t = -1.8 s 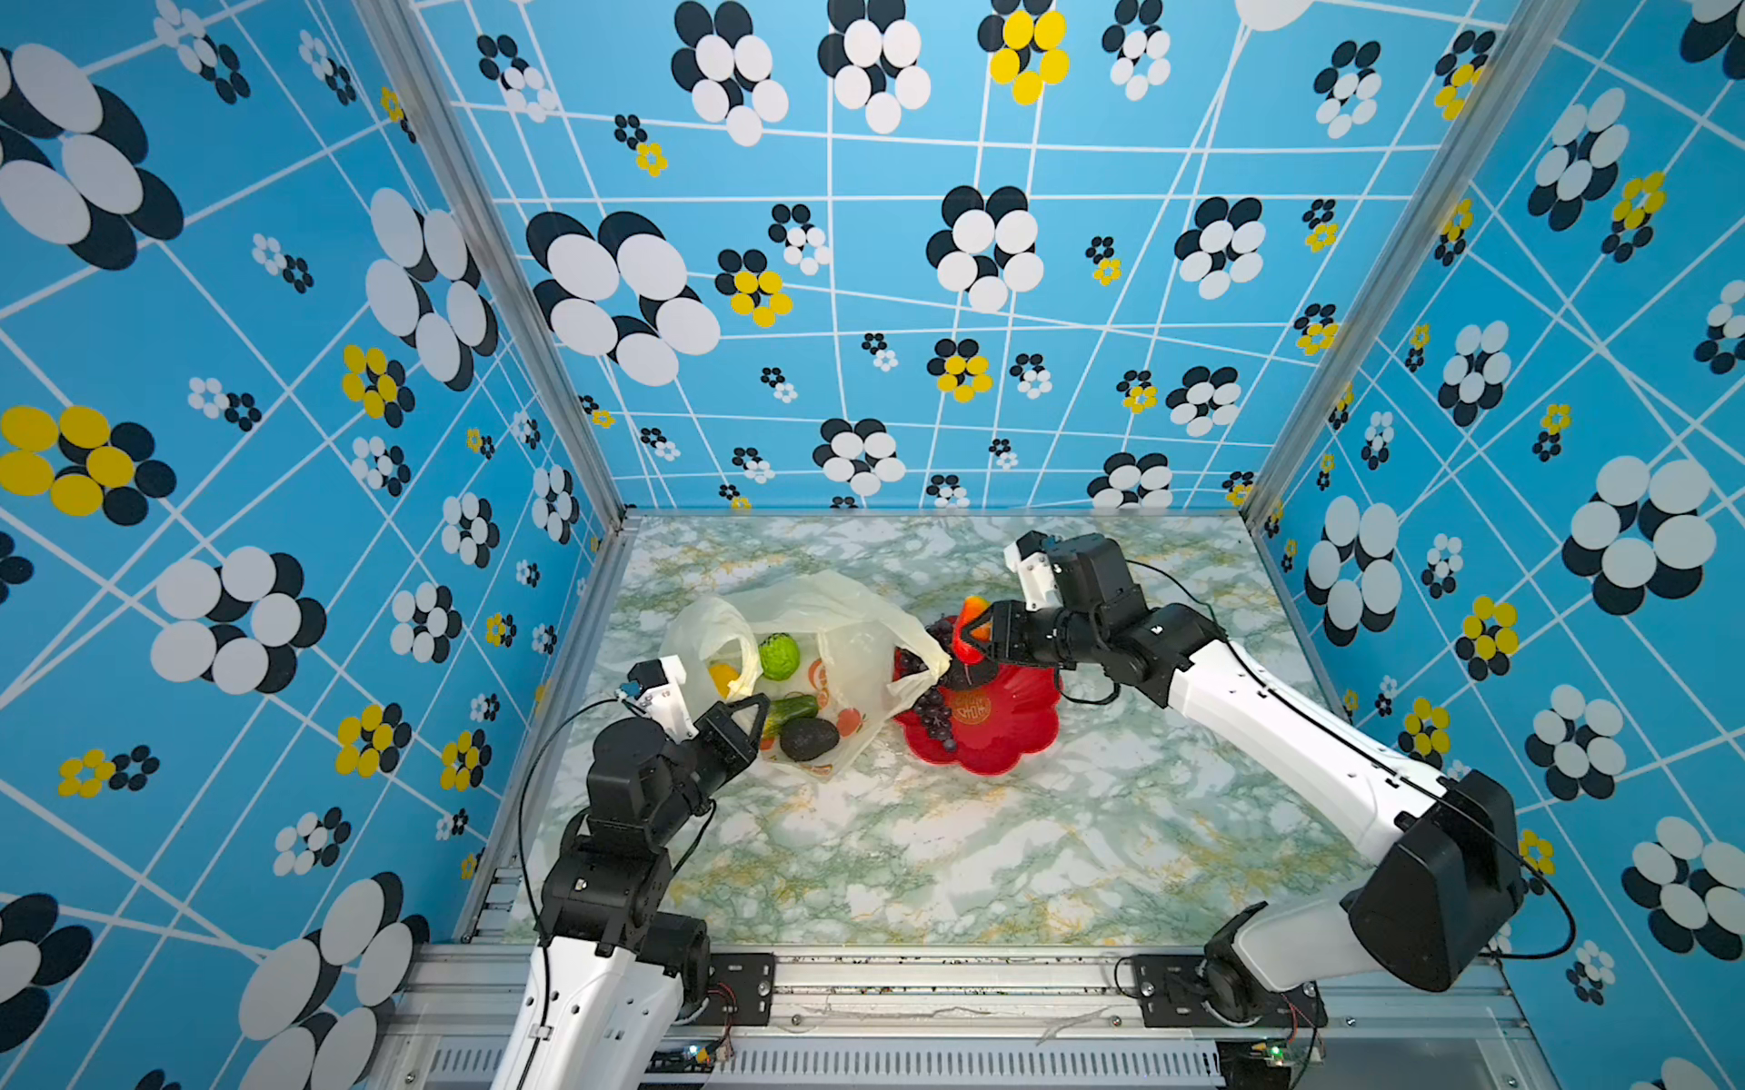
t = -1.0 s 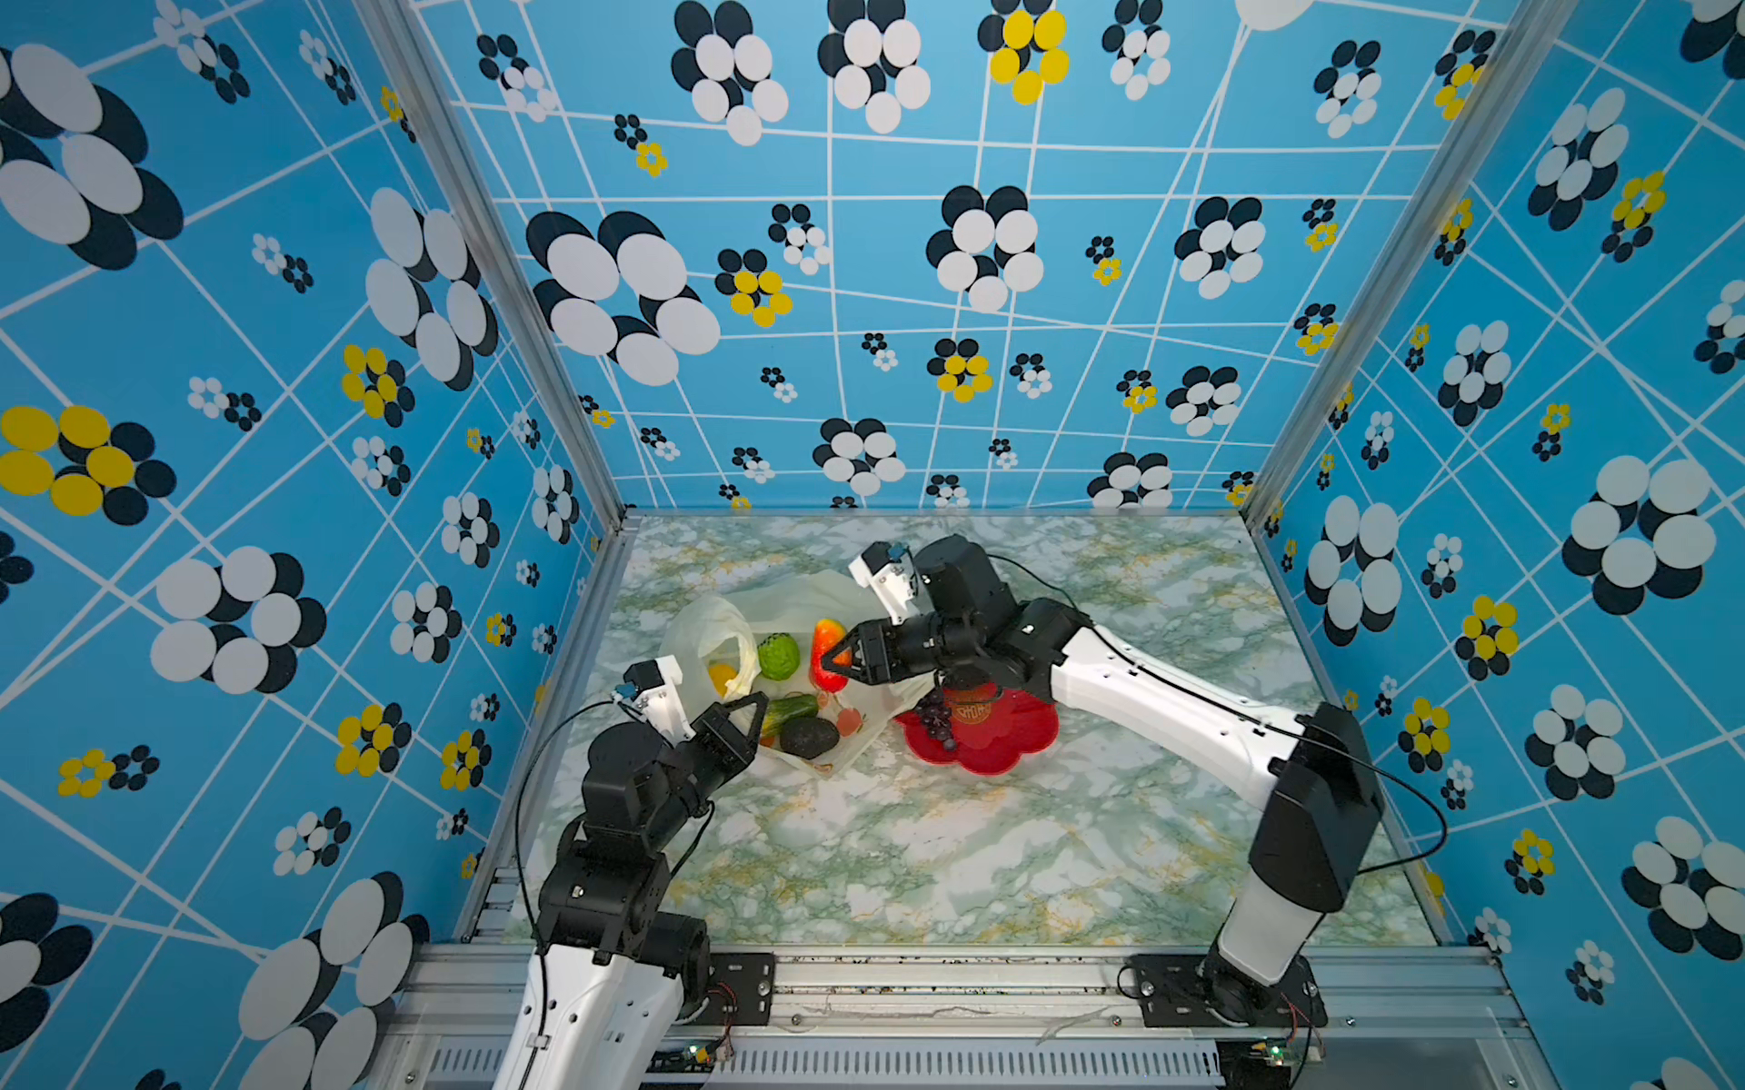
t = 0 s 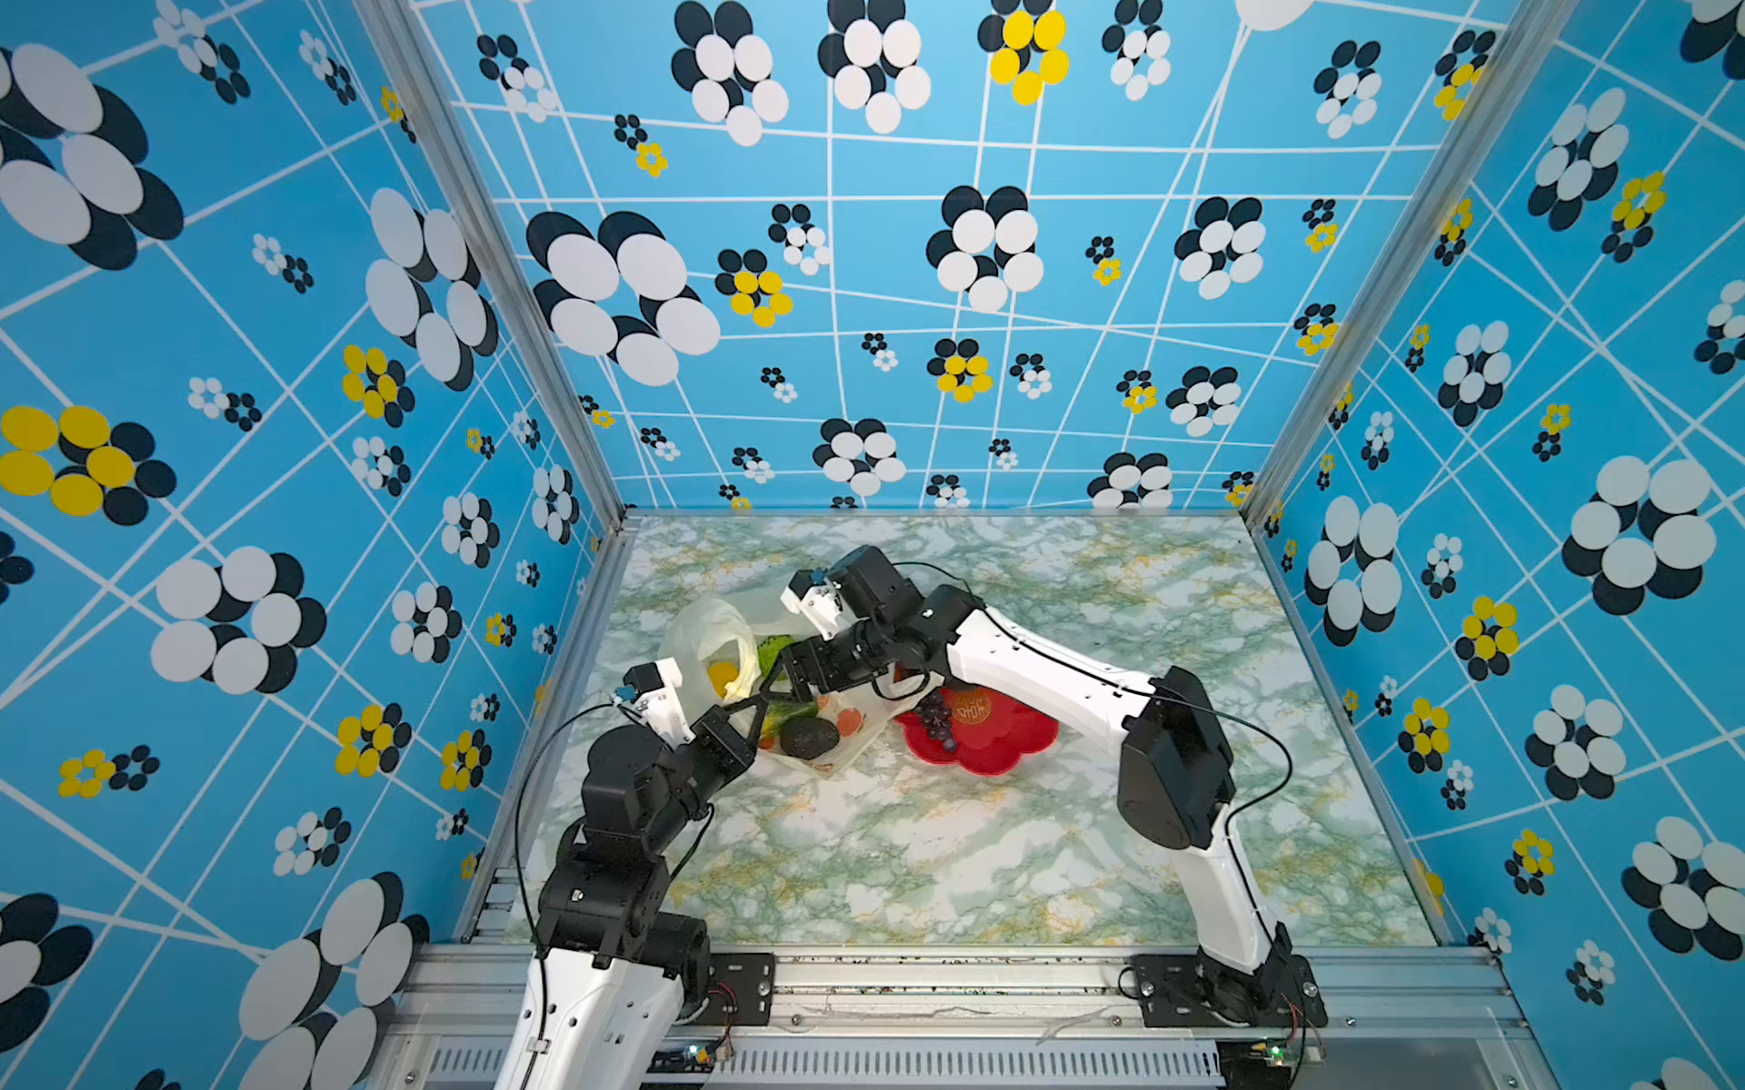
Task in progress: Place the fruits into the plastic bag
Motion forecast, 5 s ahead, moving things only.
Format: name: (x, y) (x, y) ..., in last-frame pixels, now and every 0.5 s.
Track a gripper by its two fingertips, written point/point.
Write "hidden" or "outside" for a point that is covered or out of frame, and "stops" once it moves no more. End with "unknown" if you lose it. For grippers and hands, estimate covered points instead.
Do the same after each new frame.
robot's right gripper: (763, 692)/(807, 679) (843, 629)/(893, 602) (966, 589)/(1029, 595) (942, 637)/(996, 648) (908, 638)/(962, 644) (921, 639)/(976, 642) (975, 612)/(1010, 649) (984, 622)/(1013, 666) (987, 620)/(1014, 663) (1001, 629)/(1014, 649) (1028, 602)/(1039, 619)

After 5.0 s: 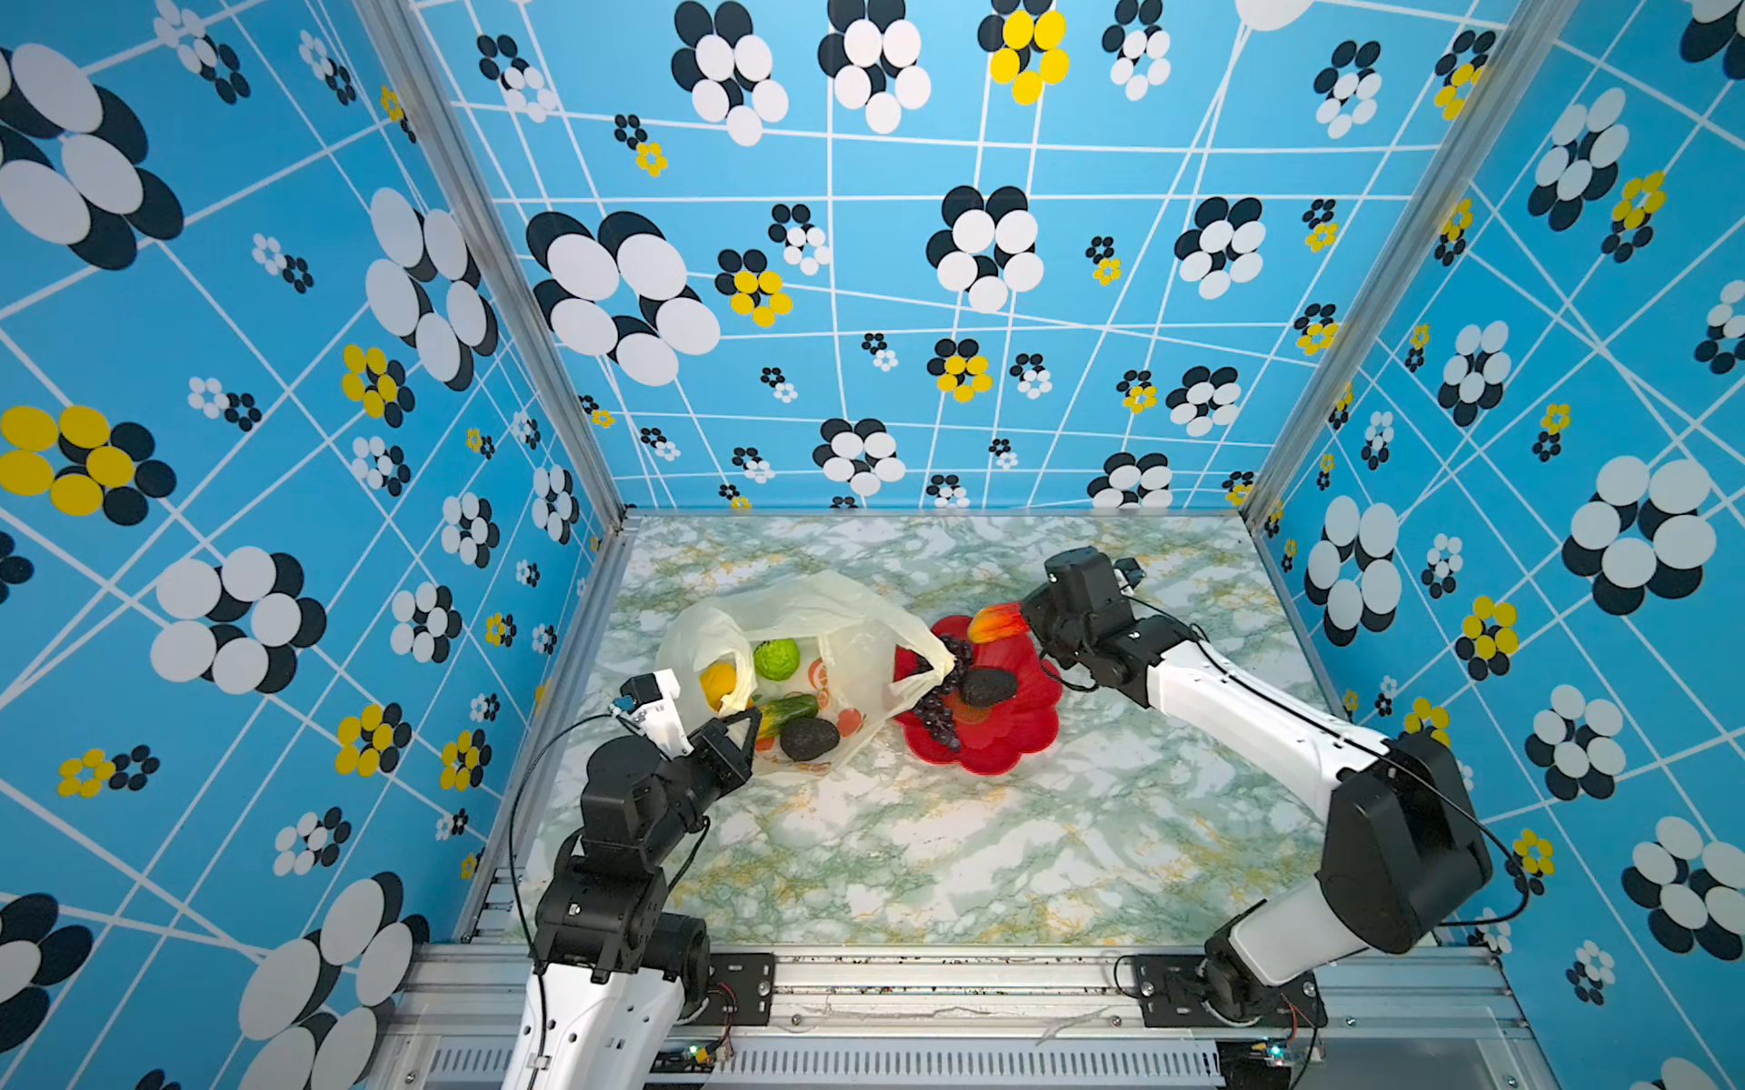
red-orange mango: (998, 624) (1001, 572) (878, 650) (790, 701) (766, 726) (770, 740) (773, 751) stops
robot's right gripper: (1030, 598)/(1042, 614) (1029, 544)/(1043, 556) (857, 605)/(873, 606) (784, 650)/(804, 646) (712, 650)/(753, 641) (845, 605)/(884, 593) (1009, 671)/(1055, 664) (987, 662)/(1057, 662) (980, 666)/(1034, 655) (955, 680)/(1003, 661) (958, 706)/(1004, 687)

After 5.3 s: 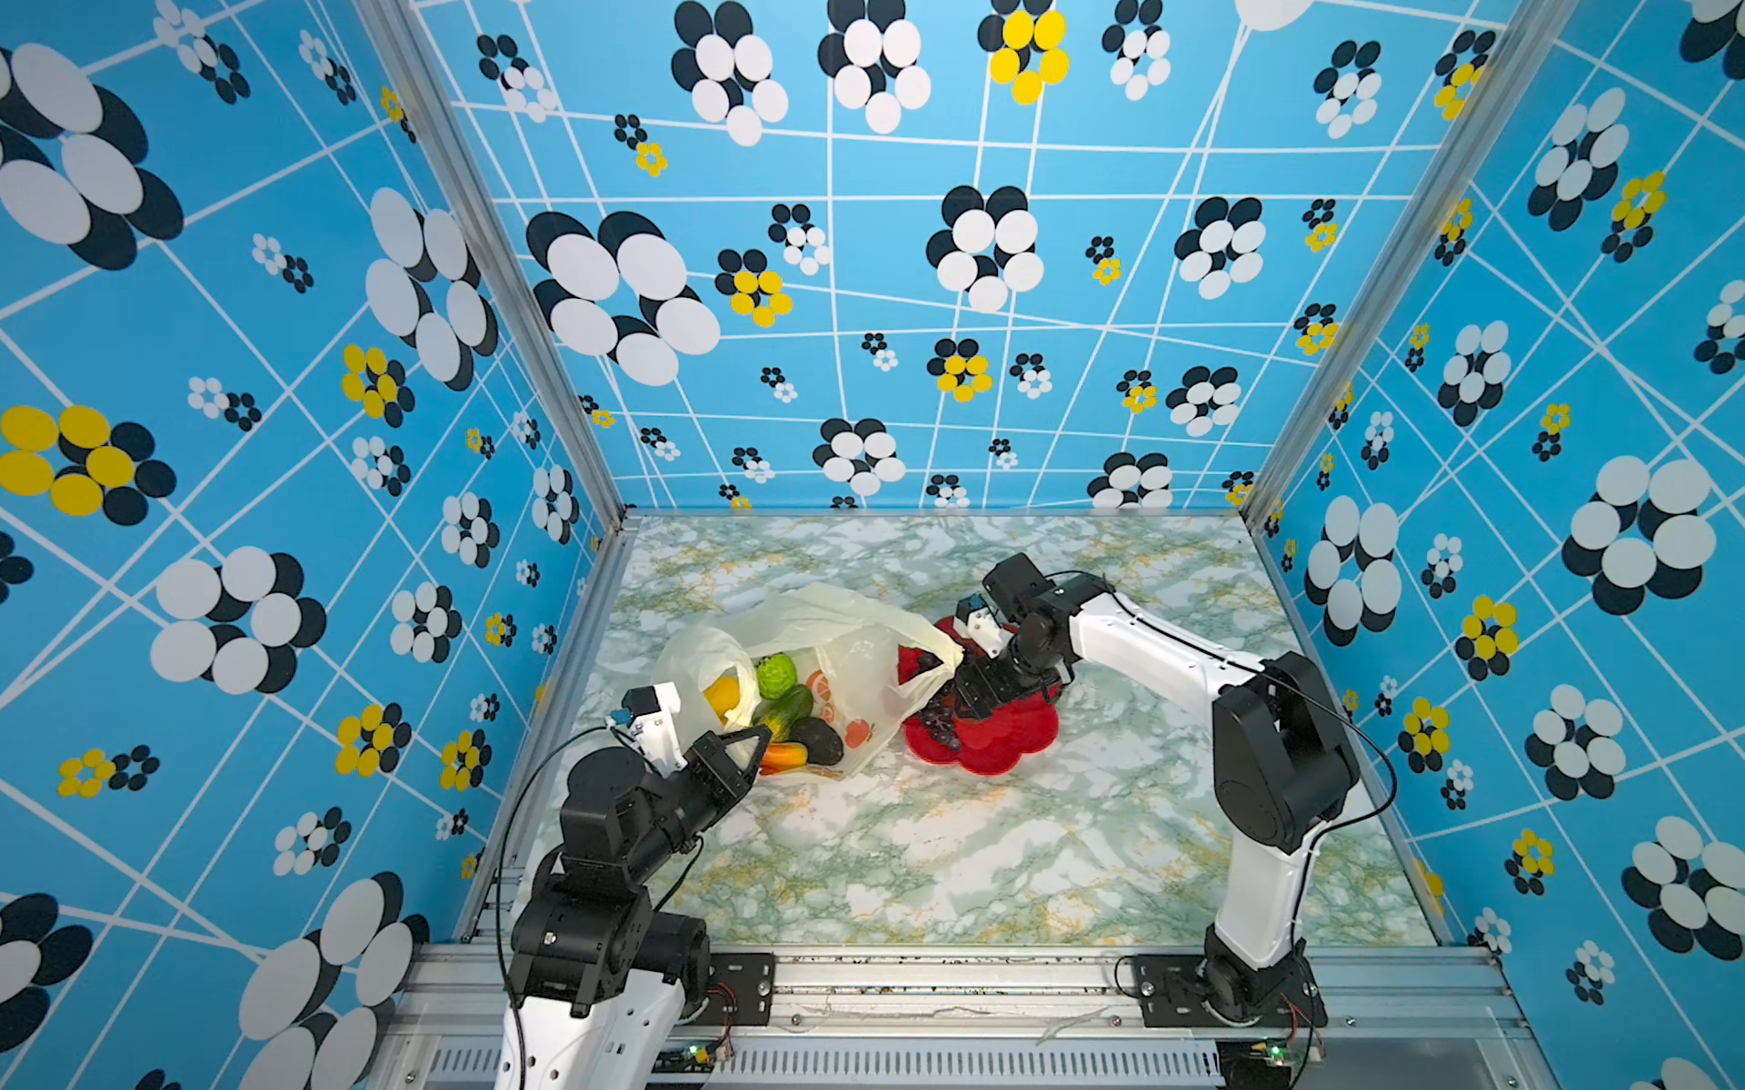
dark avocado: (984, 687) (983, 689) (982, 691) (981, 687) (978, 670) (985, 606) (935, 596) (837, 649) (802, 689) hidden hidden
robot's right gripper: (960, 713)/(1007, 690) (952, 704)/(998, 675) (957, 733)/(1002, 710) (971, 713)/(1011, 697) (975, 693)/(1002, 686) (987, 606)/(1015, 602) (917, 591)/(940, 576) (822, 669)/(846, 653) (785, 701)/(811, 689) (717, 697)/(750, 690) (739, 677)/(775, 661)

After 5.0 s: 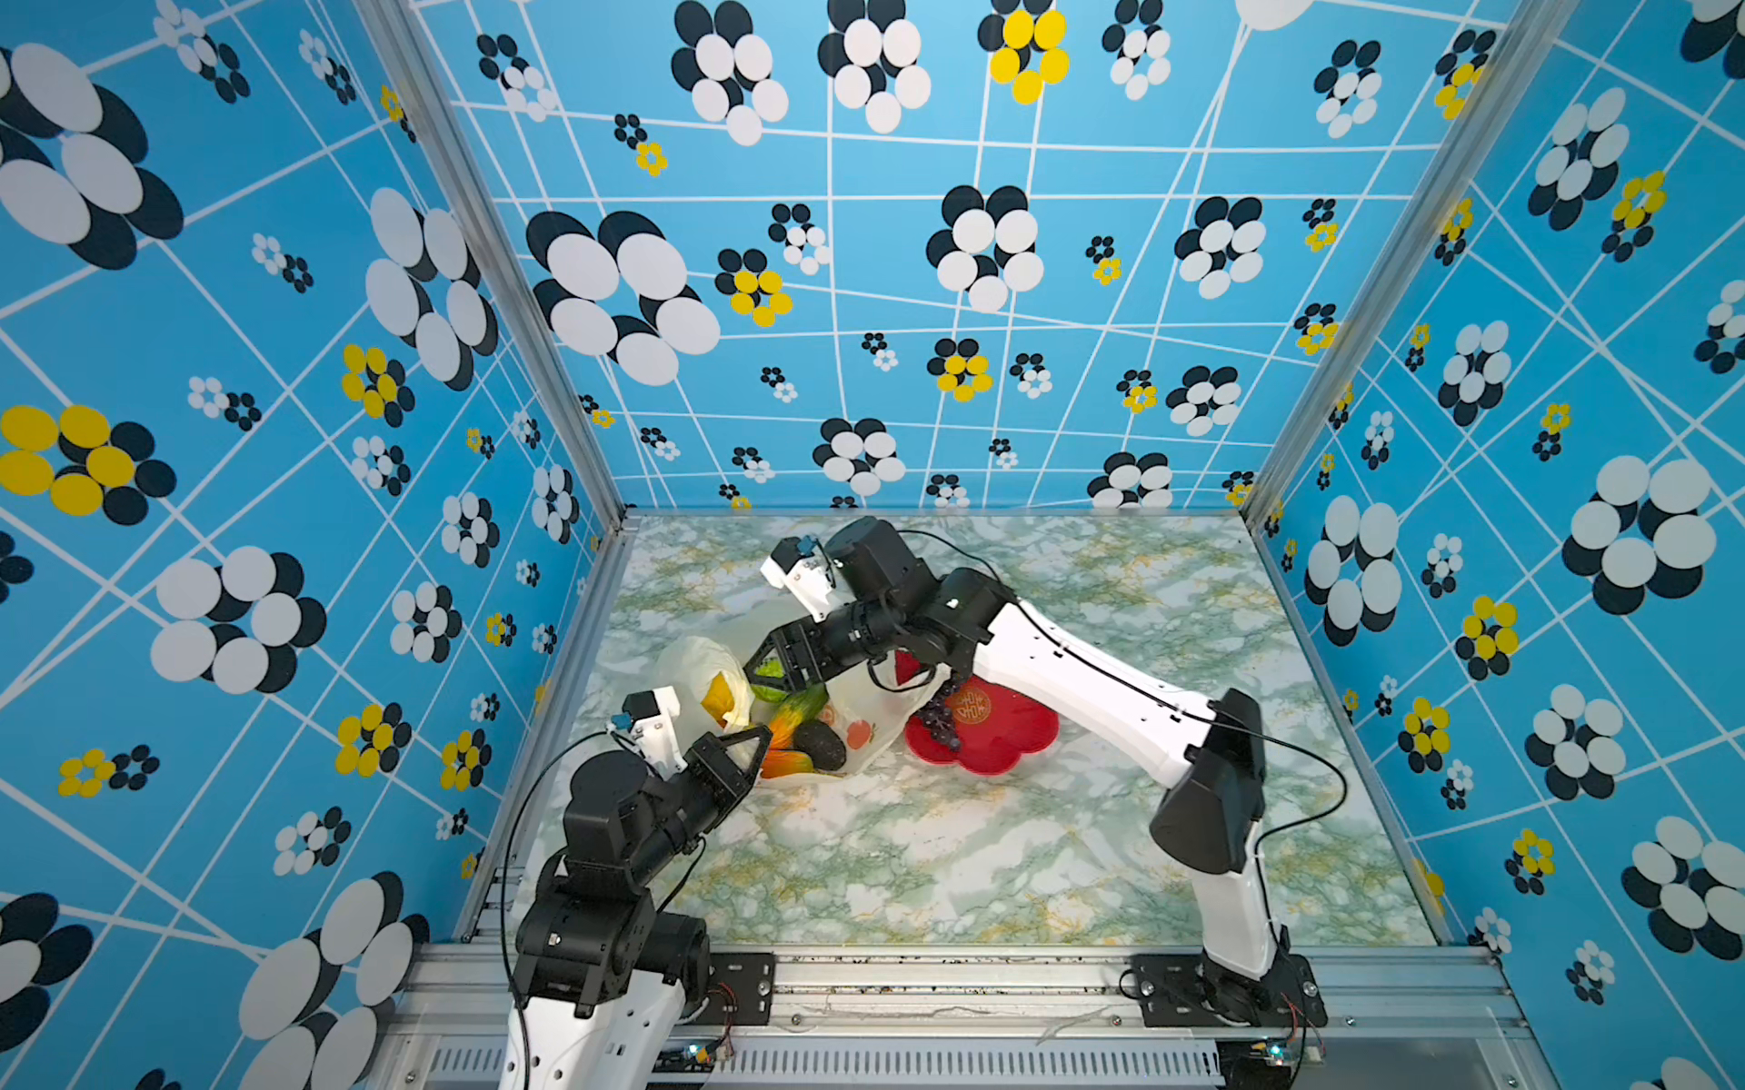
robot's right gripper: (746, 675)/(782, 658) (963, 607)/(1019, 596) (1006, 616)/(1051, 645) (986, 635)/(1026, 670) (972, 650)/(1010, 686) (950, 665)/(989, 700) (921, 656)/(962, 686) (914, 671)/(968, 684) (923, 676)/(971, 677) (941, 672)/(966, 678) (955, 674)/(969, 678)

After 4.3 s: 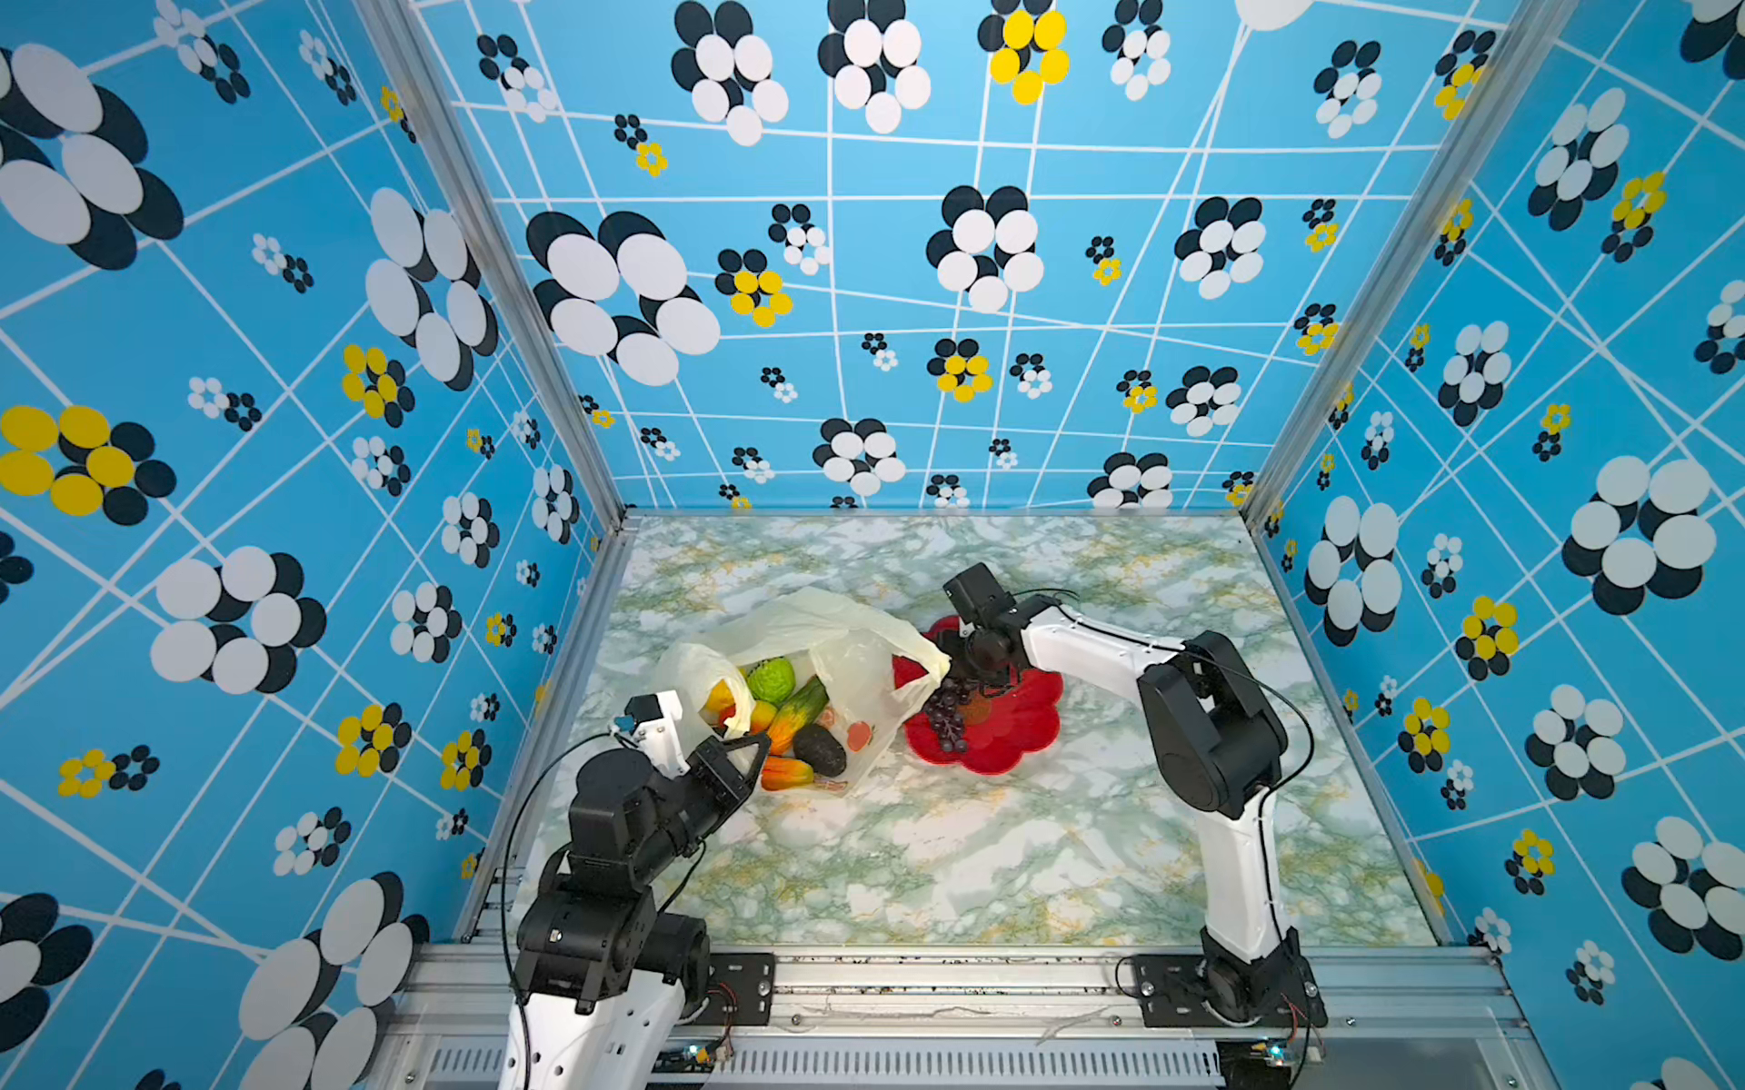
purple grape bunch: (949, 698) (960, 683) (971, 668) (1000, 606) (947, 574) (854, 635) (825, 695) (817, 725) stops
robot's right gripper: (932, 670)/(968, 676) (949, 678)/(965, 682) (958, 654)/(972, 657) (982, 596)/(997, 596) (938, 528)/(953, 518) (815, 631)/(828, 617) (795, 699)/(802, 680) (789, 745)/(791, 721) (778, 742)/(793, 687) (777, 721)/(805, 658) (800, 706)/(836, 644)

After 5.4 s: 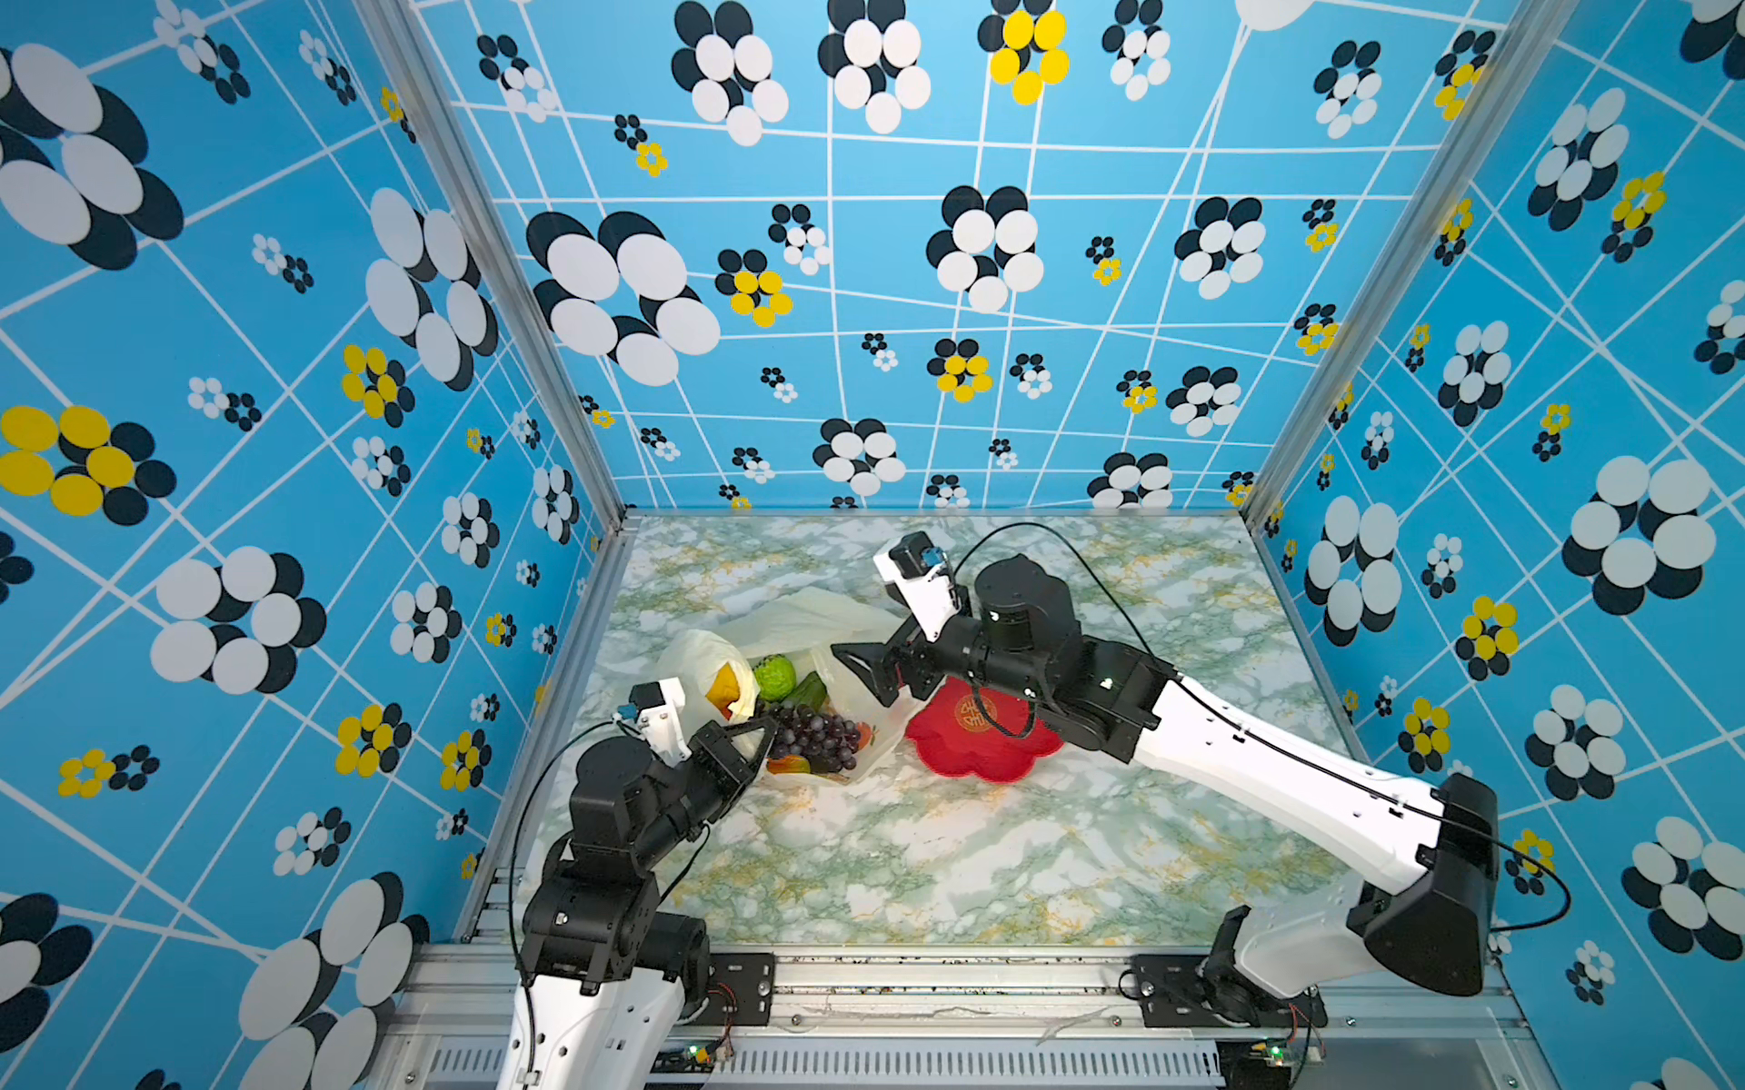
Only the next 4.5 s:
purple grape bunch: (810, 736) (810, 736) (810, 736) (810, 736) (807, 736) (804, 733) (806, 727) (821, 717) (822, 692) (840, 663)
yellow fruit: (723, 689) (723, 689) (723, 689) (723, 689) (717, 692) (720, 692) (726, 692) (744, 702) hidden (785, 668)
robot's left gripper: (774, 722)/(774, 722) (773, 725)/(773, 725) (773, 725)/(773, 725) (773, 725)/(773, 725) (757, 735)/(773, 719) (737, 732)/(769, 711) (770, 725)/(771, 724) (762, 672)/(762, 672) (732, 597)/(733, 596) (721, 582)/(721, 582)
robot's right gripper: (835, 647)/(887, 592) (971, 562)/(1020, 567) (919, 641)/(950, 646) (900, 663)/(920, 661) (912, 650)/(913, 650) (909, 649)/(910, 649) (914, 647)/(915, 647) (913, 593)/(913, 593) (854, 529)/(854, 529) (851, 481)/(852, 481)

